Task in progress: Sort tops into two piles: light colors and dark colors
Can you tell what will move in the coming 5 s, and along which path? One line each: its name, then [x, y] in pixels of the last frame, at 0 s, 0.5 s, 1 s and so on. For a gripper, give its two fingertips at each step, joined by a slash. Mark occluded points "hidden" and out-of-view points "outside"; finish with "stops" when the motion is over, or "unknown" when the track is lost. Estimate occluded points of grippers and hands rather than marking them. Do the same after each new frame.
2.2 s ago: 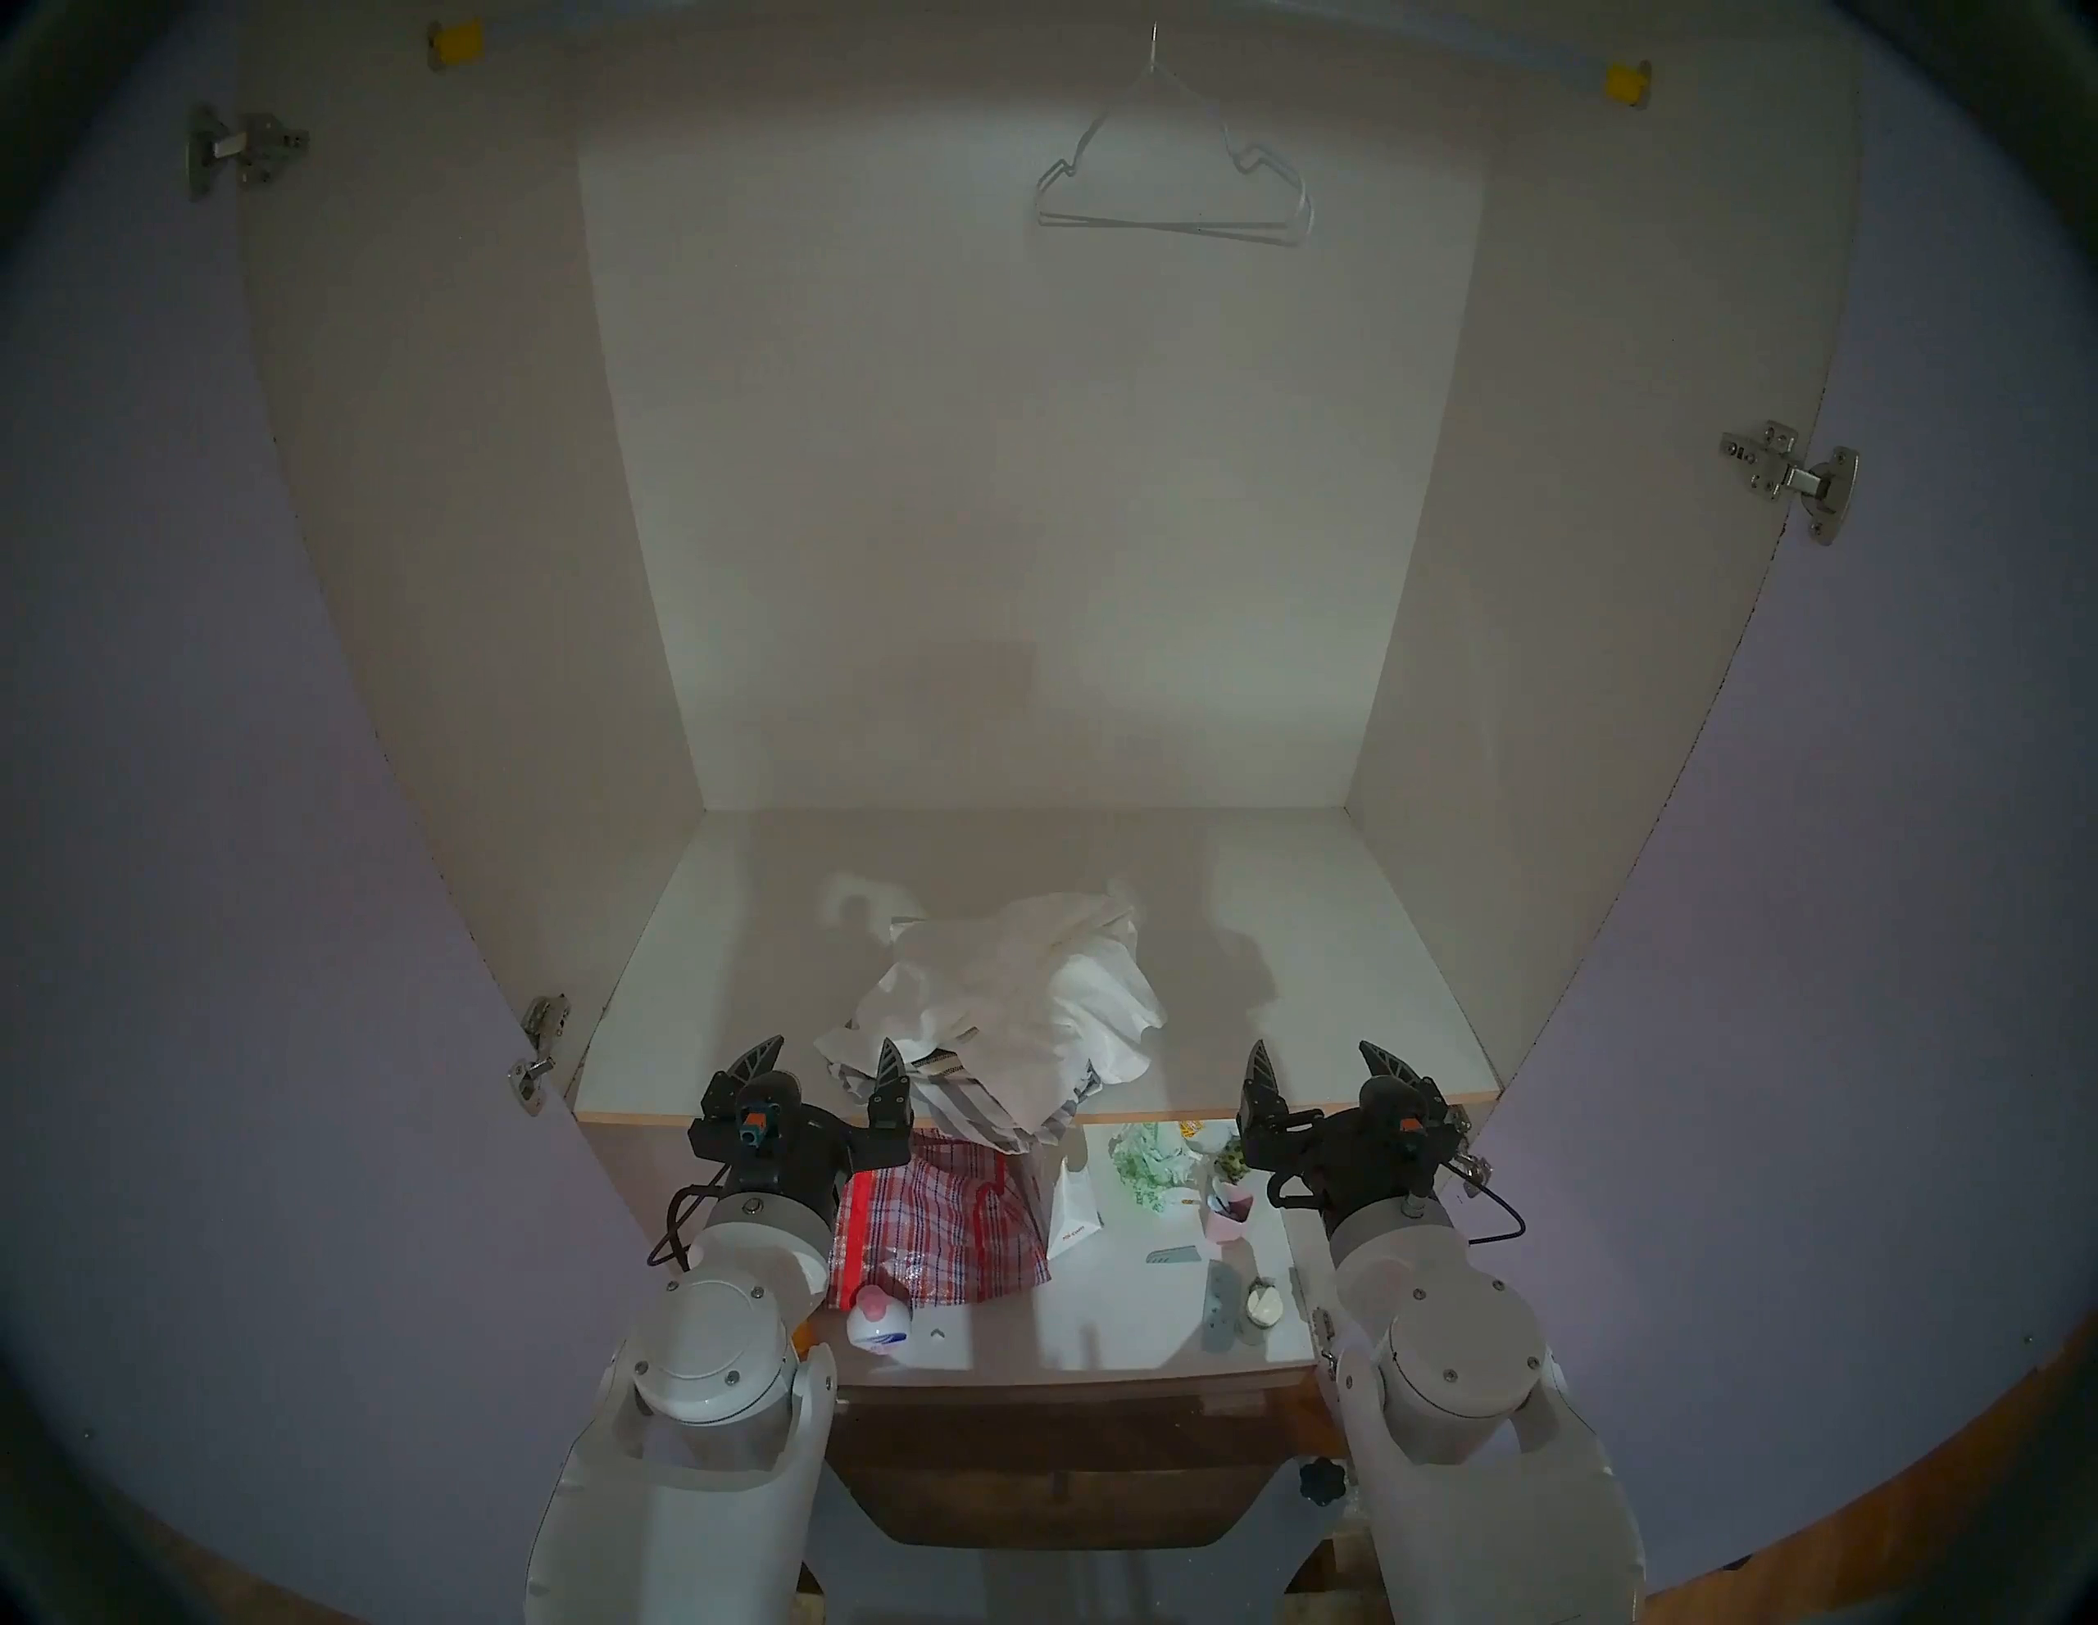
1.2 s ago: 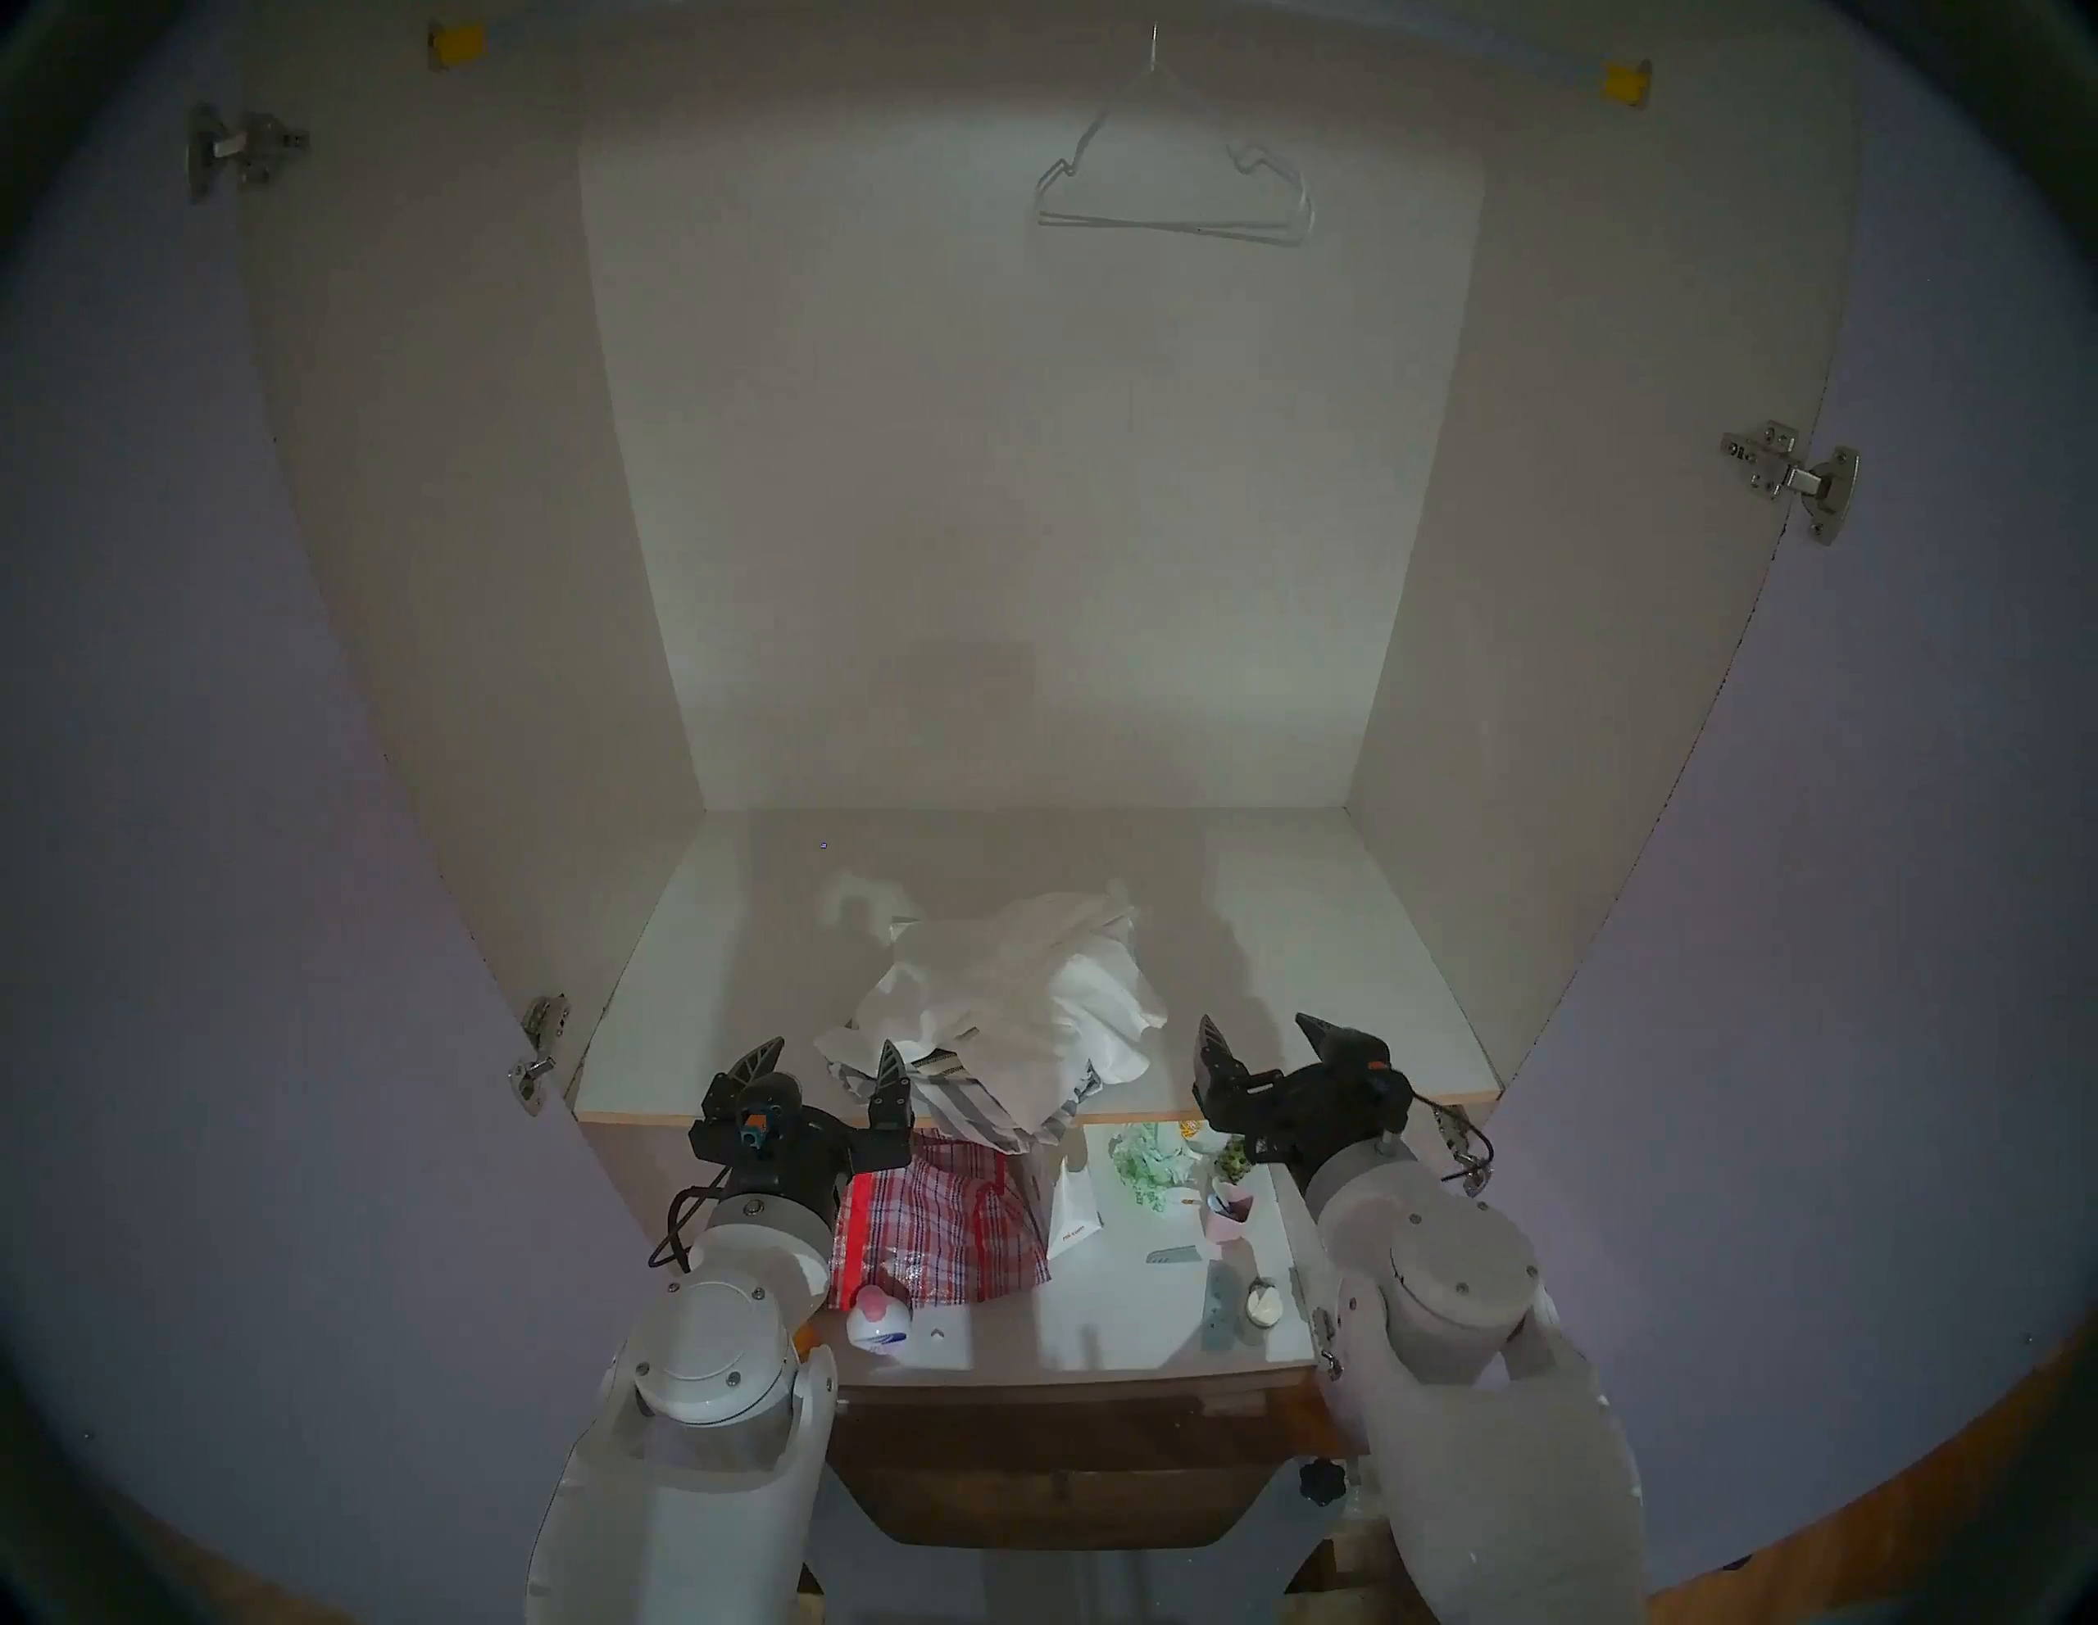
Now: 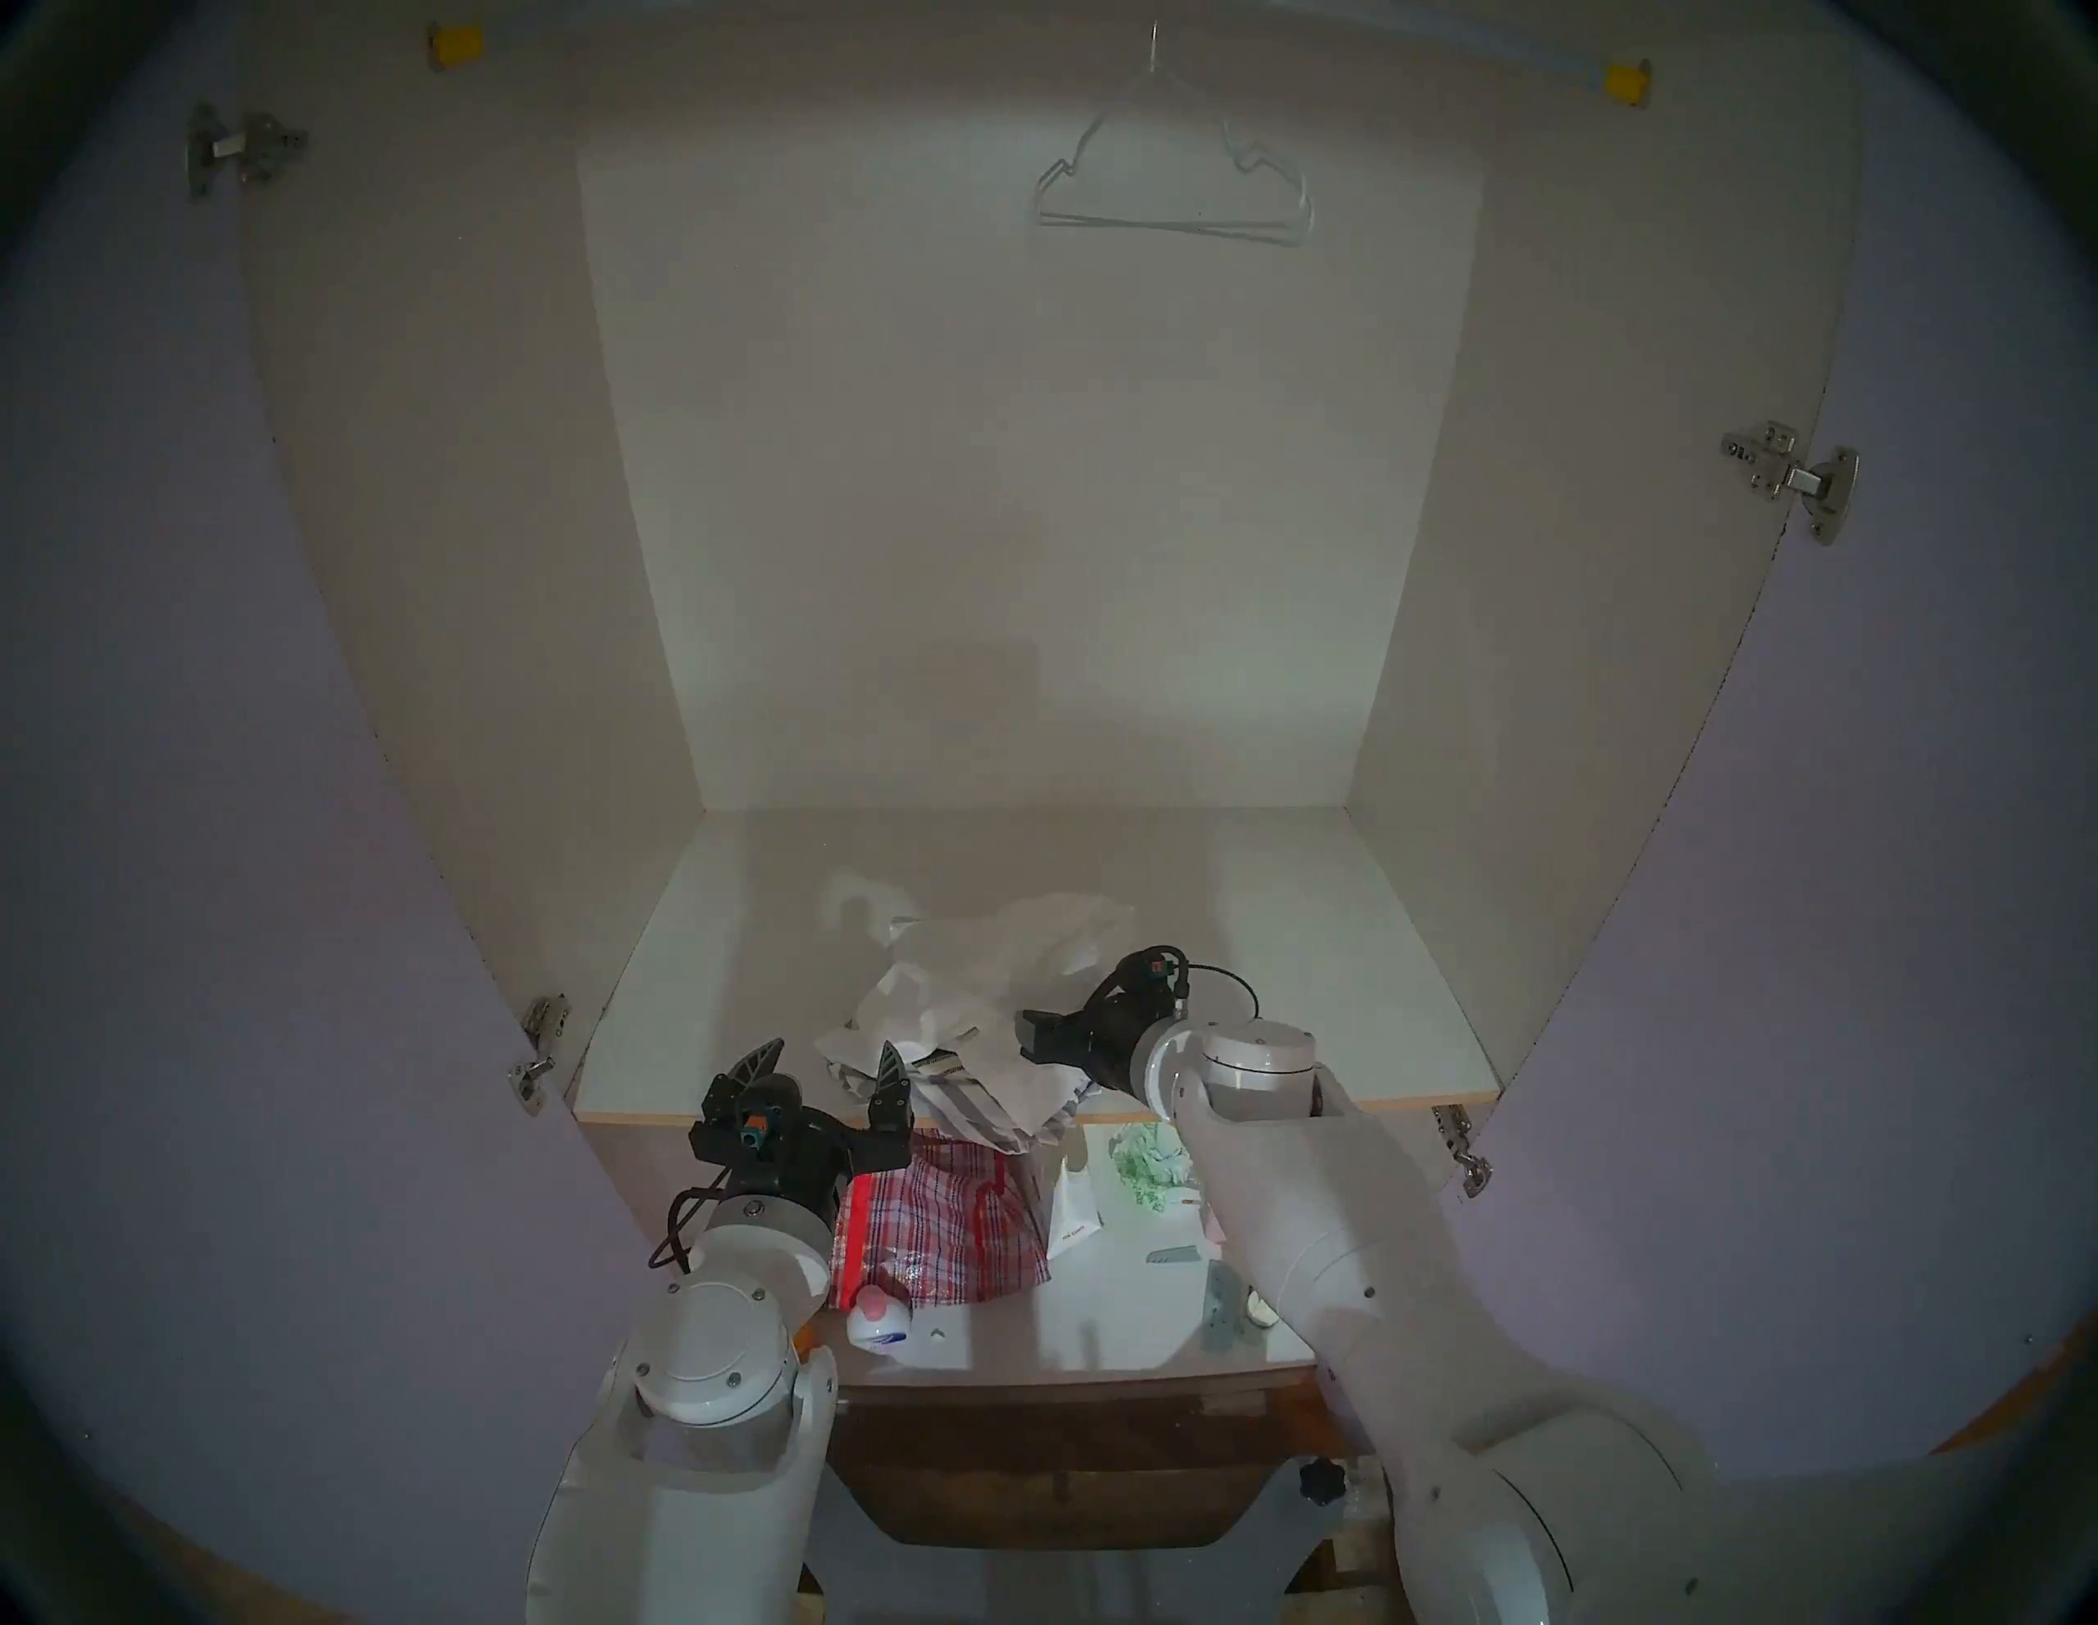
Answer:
white top: [1003, 1002] [984, 964] [993, 991] [997, 1012] [993, 986] [997, 1016] [997, 1032] [1064, 949] [1132, 866] [1200, 783] [1250, 843]
robot's right gripper: [1088, 1015]/[1018, 1020] [1028, 943]/[1015, 946] [1082, 954]/[1067, 959] [1113, 1009]/[1040, 1040] [1086, 944]/[1056, 957] [1076, 928]/[1073, 929] [1119, 1021]/[1051, 1049] [1067, 955]/[1064, 957] [1102, 838]/[1098, 839] [1279, 702]/[1276, 702] [1431, 805]/[1428, 805]

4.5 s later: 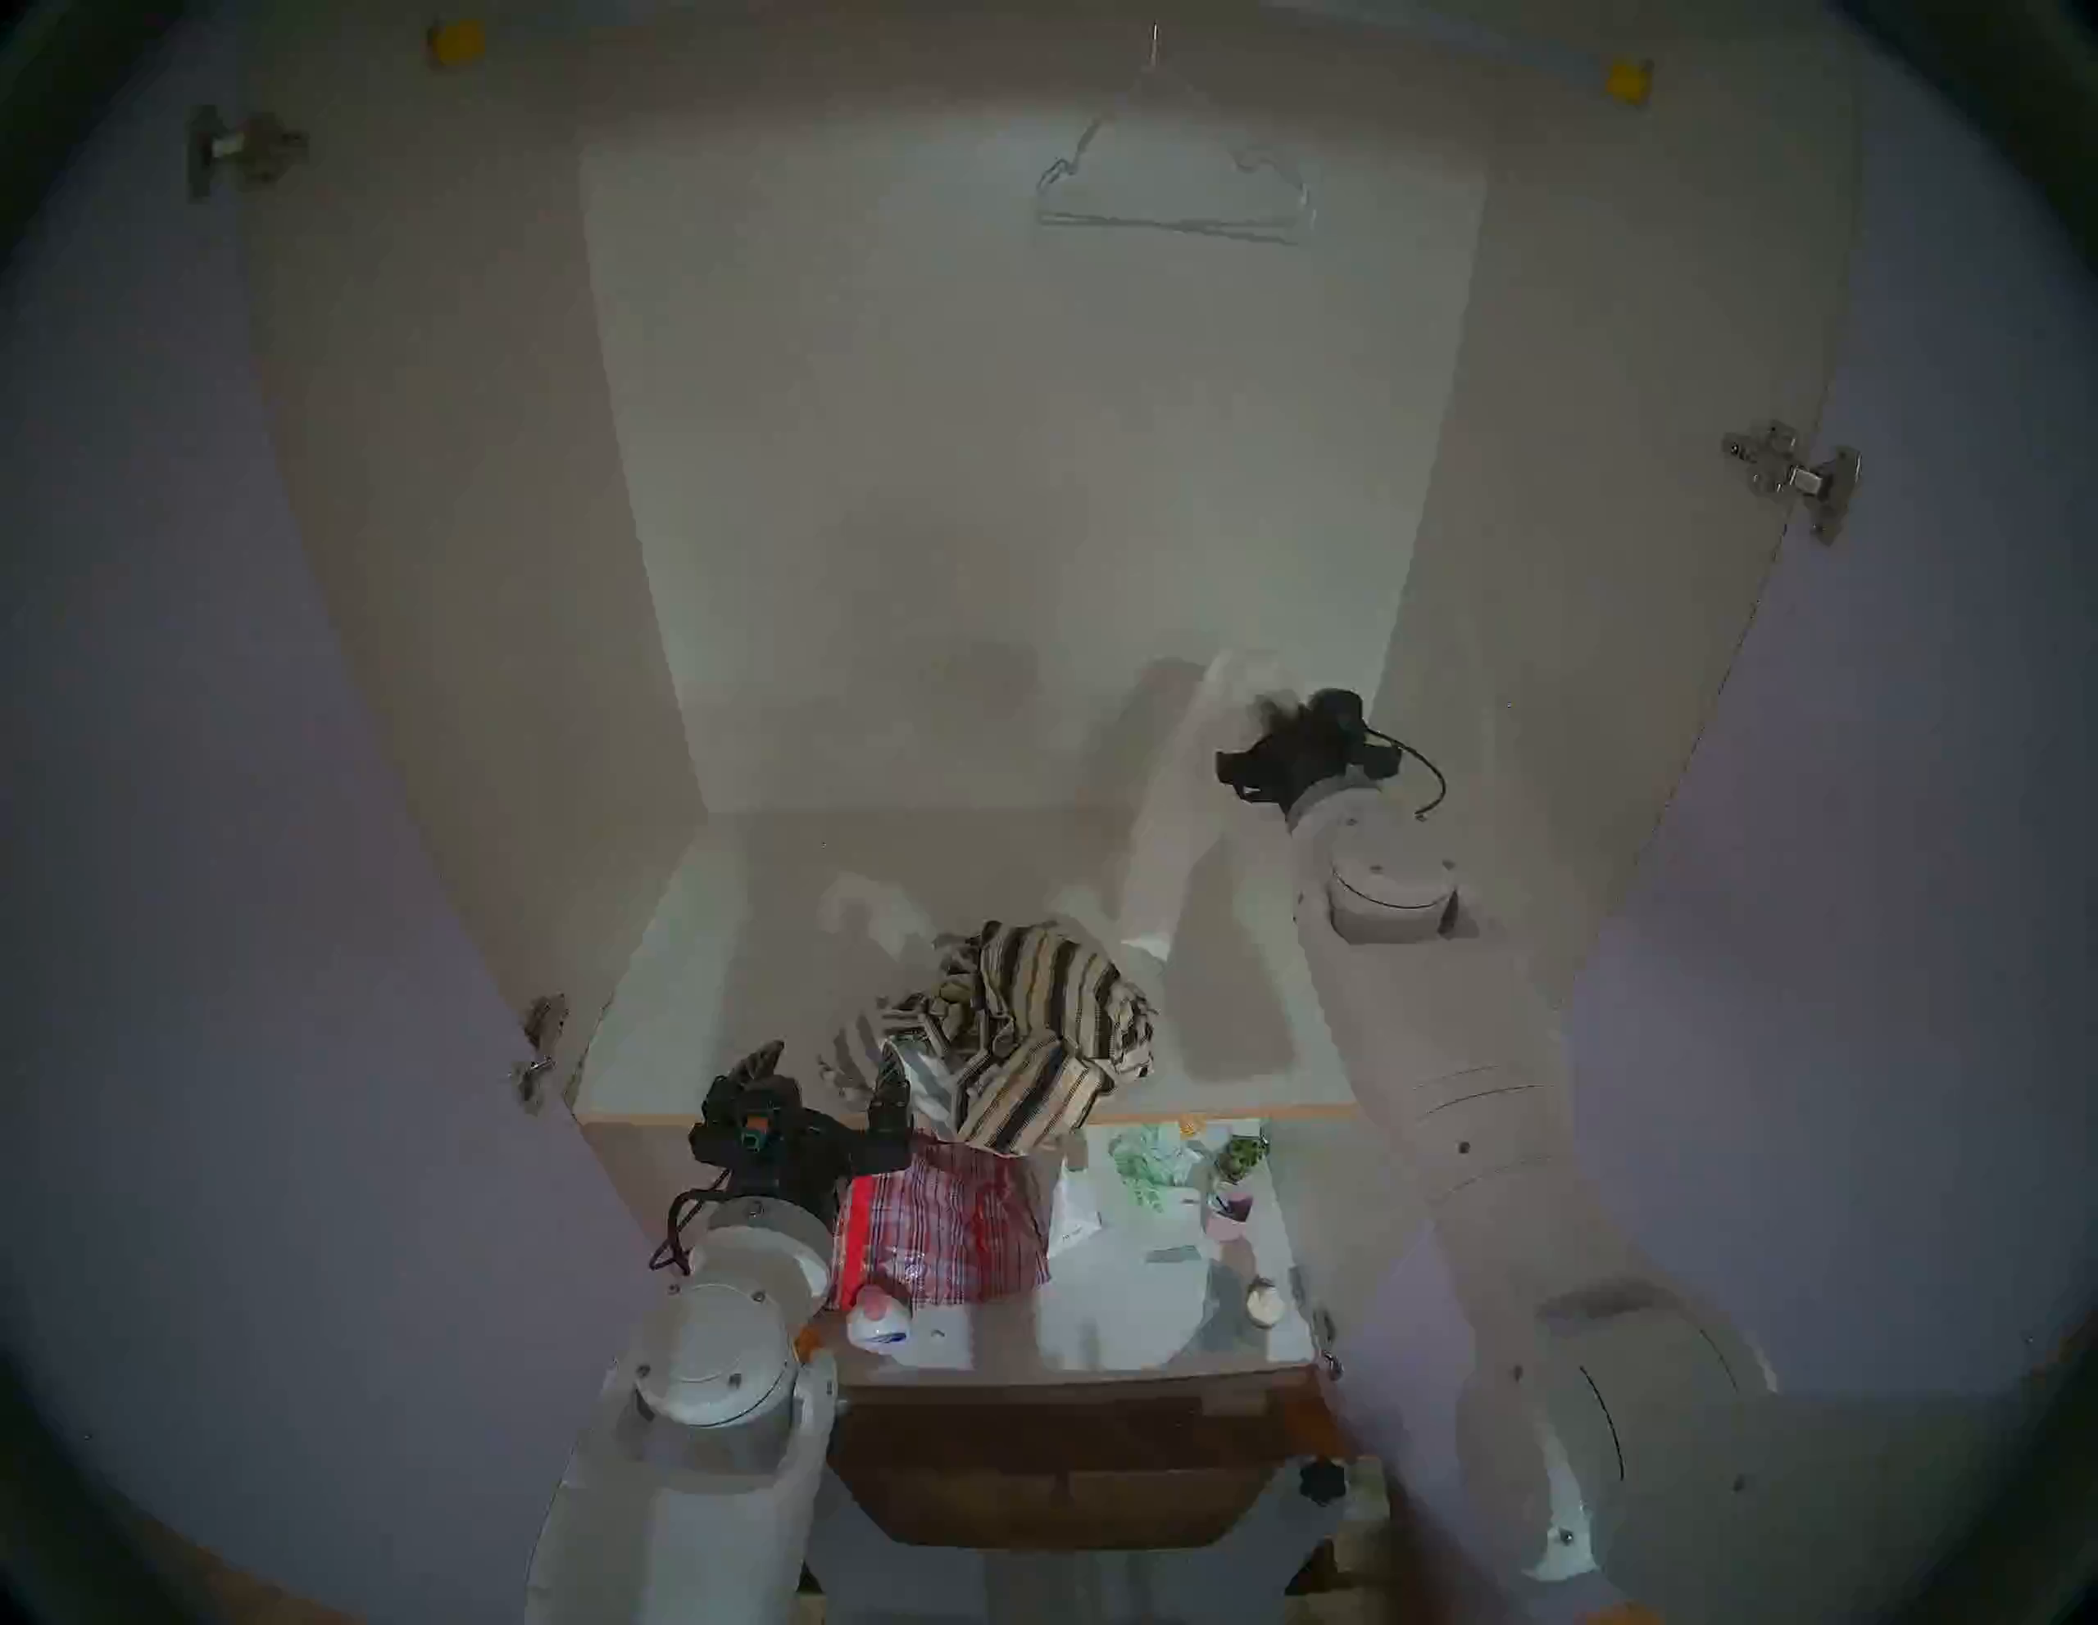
white top: [1200, 783] [1250, 843] [1300, 903] [1351, 963] stops
beige and black striped top: [1029, 1032] [1029, 1032] [1029, 1032] [1029, 1032] [1029, 1032] [1029, 1032] [1029, 1032] [1029, 1032] [1030, 1032] [1032, 1032] [1013, 993]
robot's left gripper: [783, 1049]/[881, 1051] [783, 1050]/[882, 1052] [783, 1050]/[882, 1052] [783, 1050]/[882, 1052] [837, 1045]/[928, 1069] [920, 948]/[1001, 991] [967, 965]/[1038, 1016] [1020, 998]/[1080, 1061] [1019, 977]/[1073, 1042] [1032, 998]/[1079, 1066] [1012, 947]/[1014, 949]
robot's right gripper: [1279, 702]/[1276, 702] [1431, 805]/[1428, 805] [1413, 895]/[1411, 895] [1394, 841]/[1328, 817] [1436, 808]/[1360, 796] [1434, 833]/[1357, 819] stops

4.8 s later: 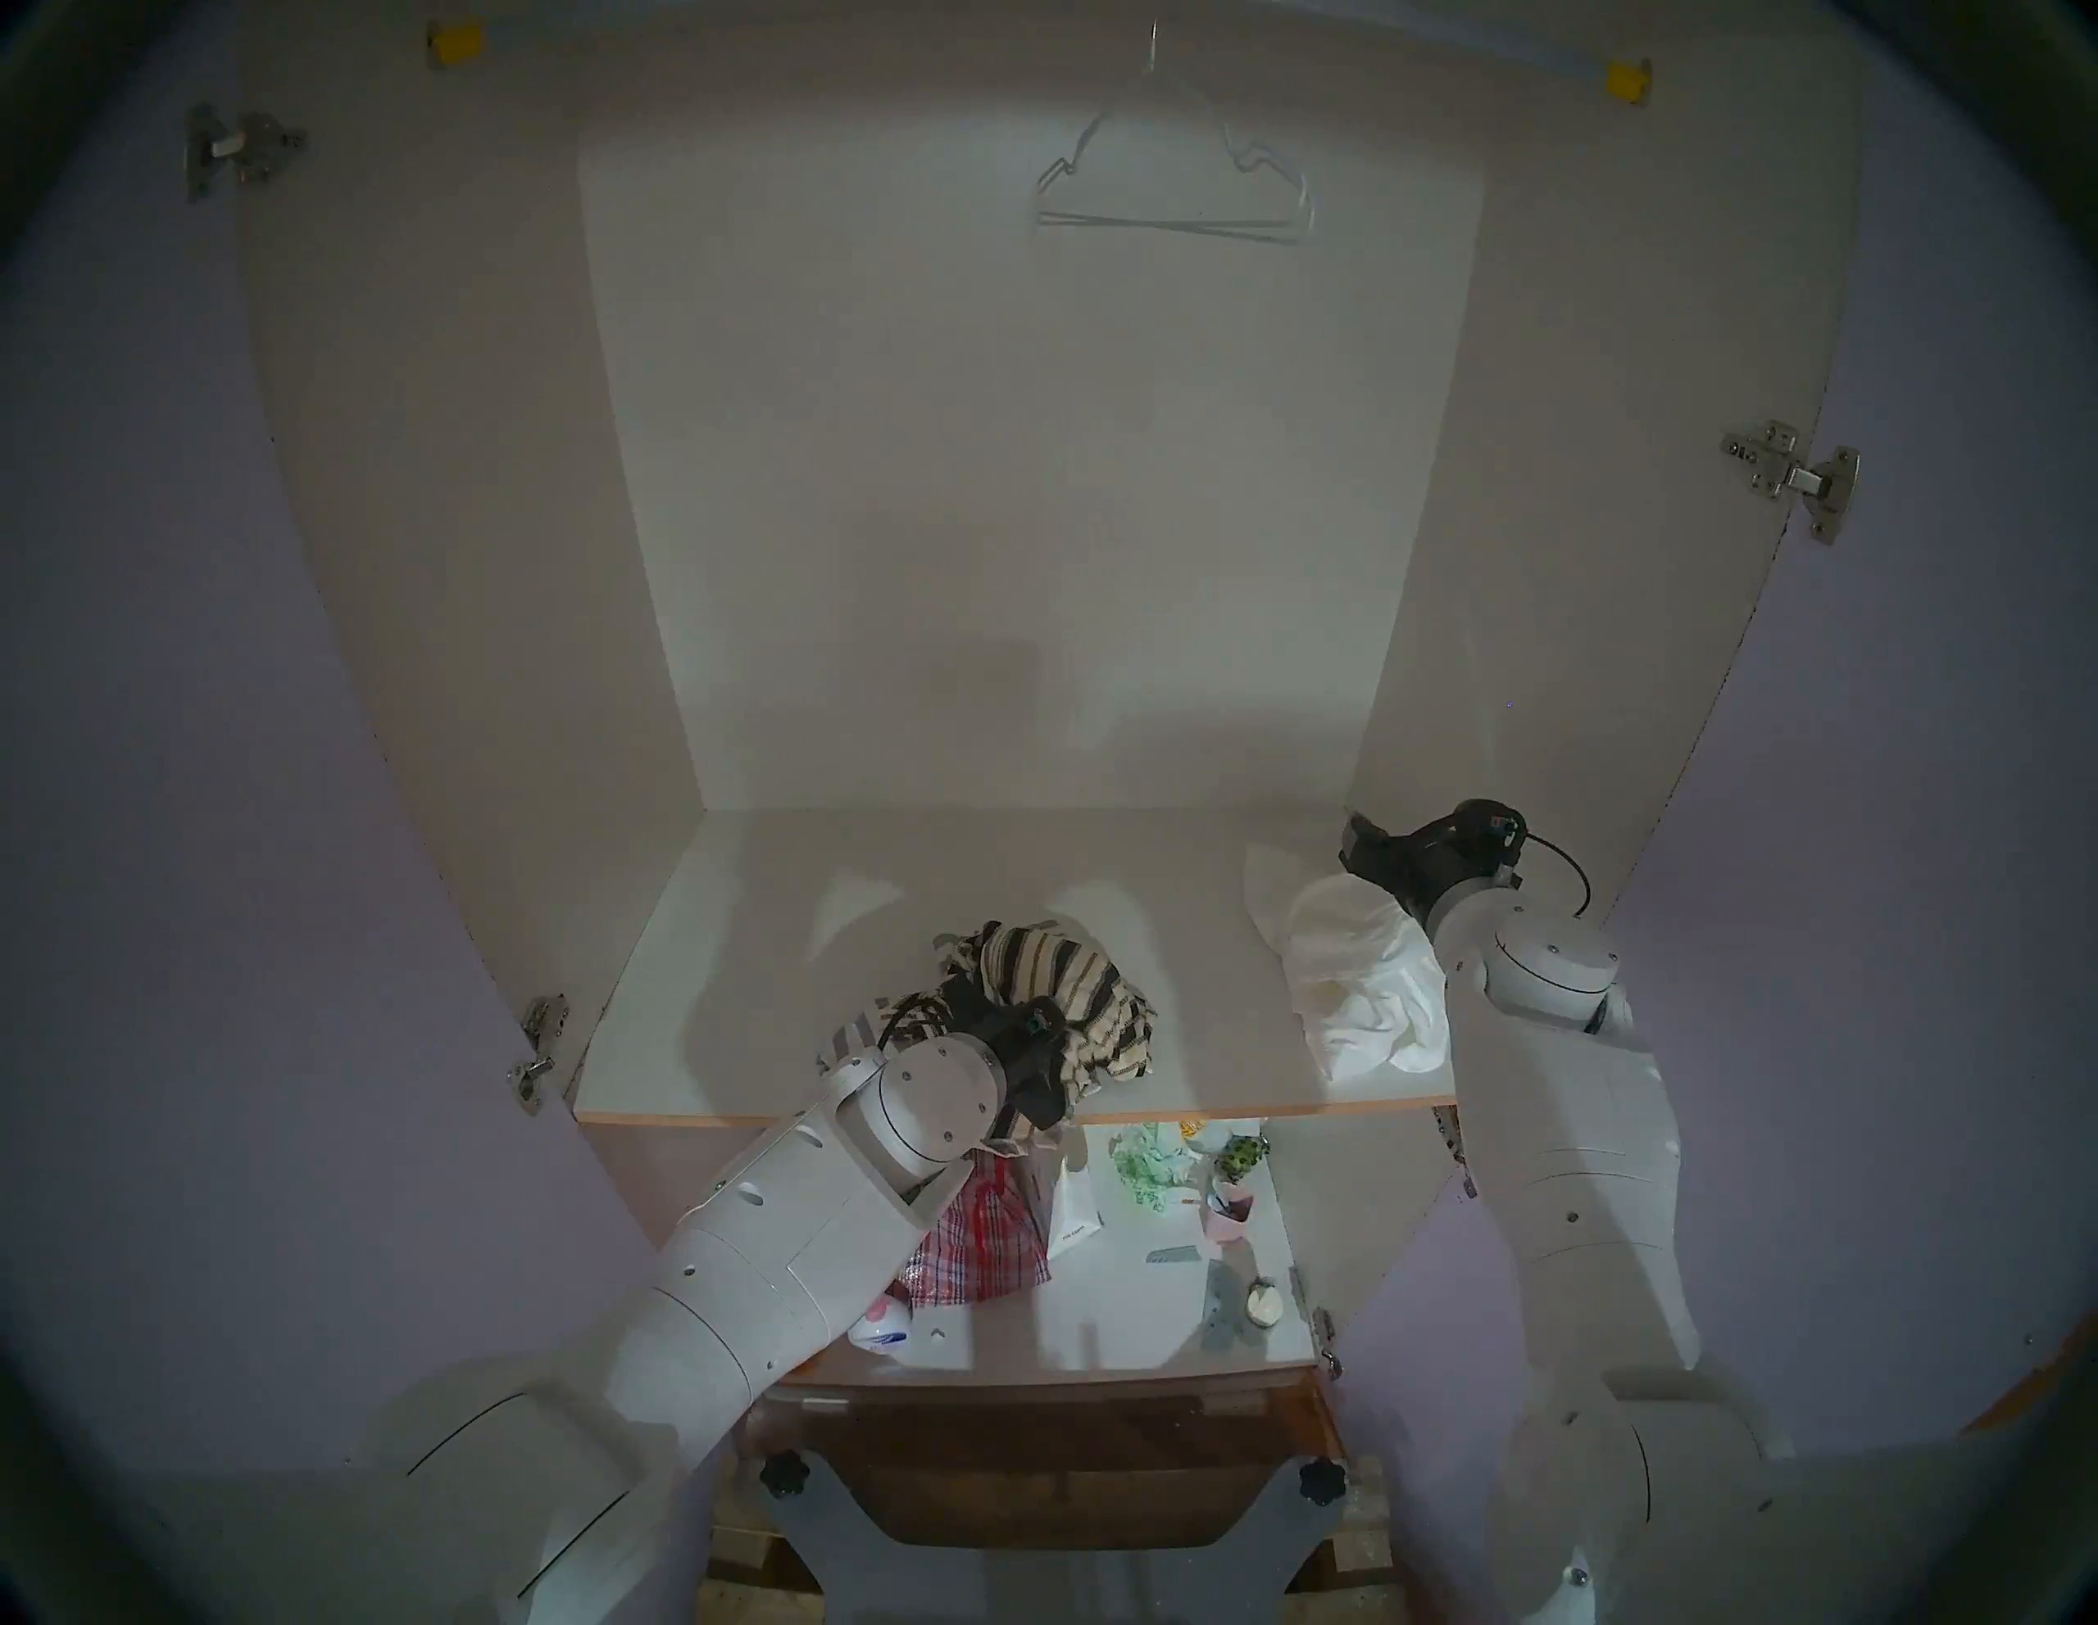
beige and black striped top: [1033, 1022] [984, 950] [787, 868] [759, 923] [743, 972] [764, 993] stops
robot's left gripper: [1042, 1016]/[1045, 1019] [909, 854]/[912, 855] [697, 734]/[701, 734] [738, 815]/[741, 816] [785, 862]/[832, 921] [889, 883]/[948, 940] [941, 960]/[978, 1039] [970, 994]/[1006, 1070] [973, 1033]/[1004, 1109] [975, 1098]/[978, 1106] [966, 1075]/[979, 1090]

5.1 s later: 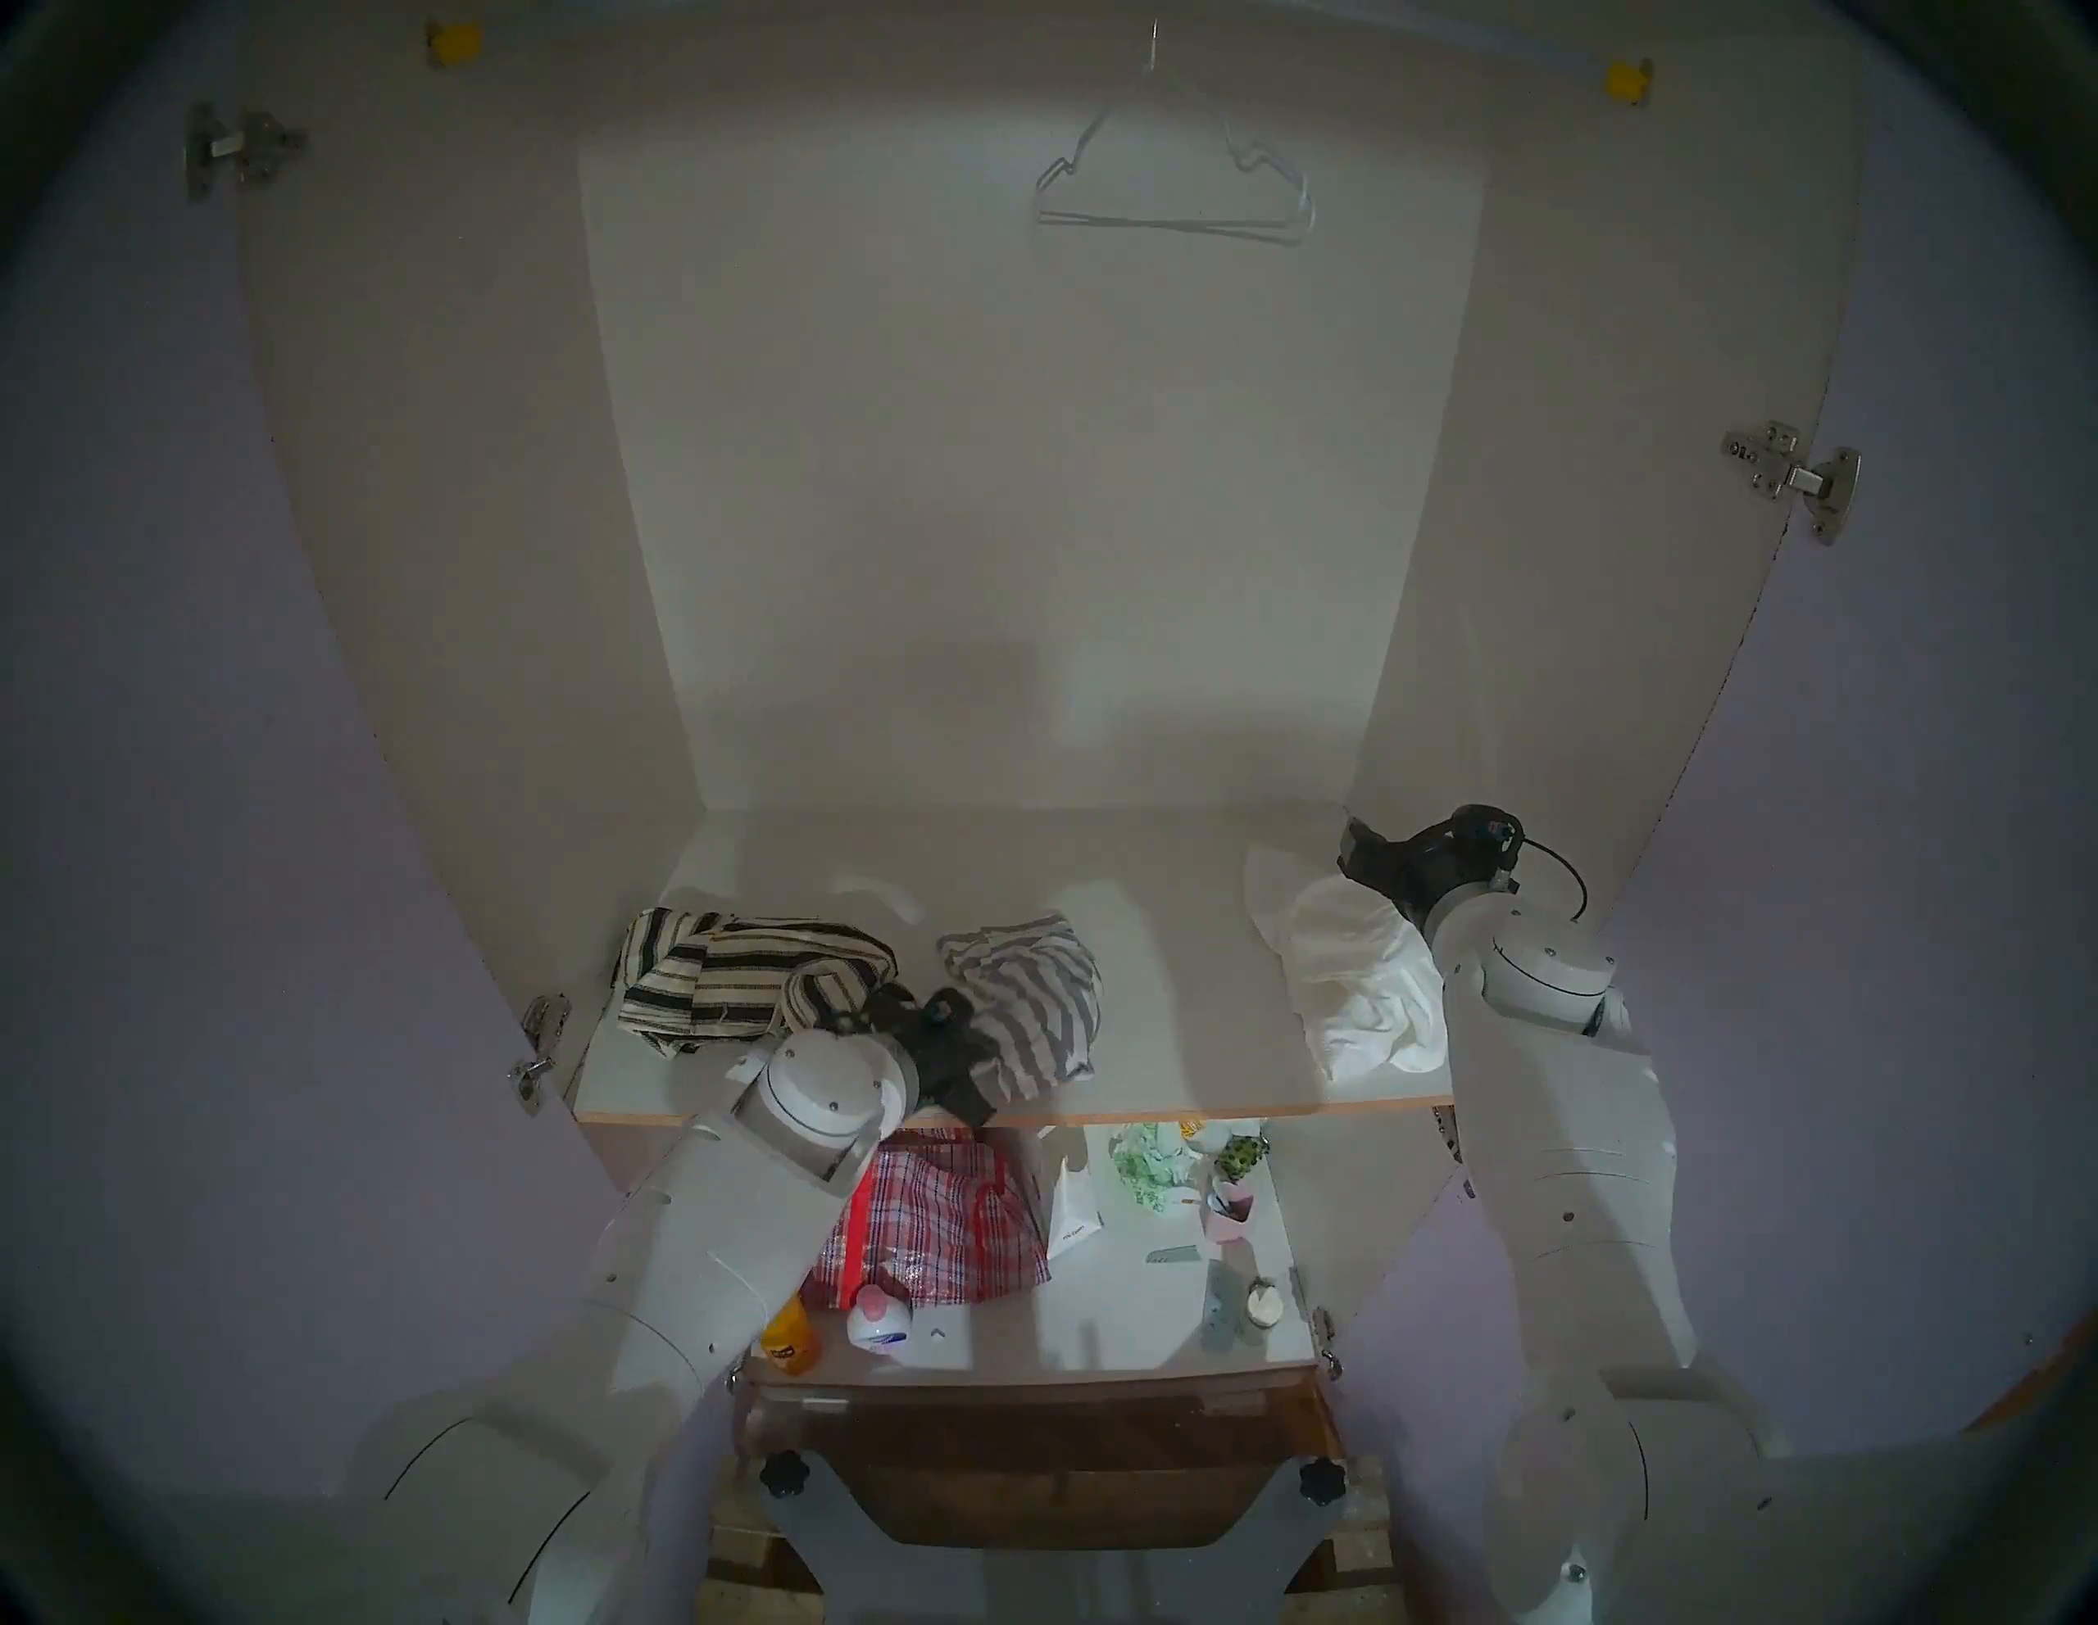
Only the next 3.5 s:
grey and white striped top: [993, 1016] [951, 878] [816, 894] [822, 918] [828, 942] [827, 944] [837, 953] [852, 980]
robot's left gripper: [974, 1025]/[987, 1037] [931, 811]/[935, 813] [738, 800]/[821, 820] [743, 798]/[829, 803] [805, 822]/[866, 878] [777, 759]/[805, 841] [824, 786]/[835, 872] [819, 722]/[887, 765]
robot's right gripper: [1431, 837]/[1355, 823] [1432, 833]/[1356, 818] [1432, 831]/[1356, 817] [1399, 817]/[1321, 813] [1381, 815]/[1302, 817] [1367, 820]/[1288, 825] [1365, 817]/[1286, 824] [1358, 801]/[1278, 809]

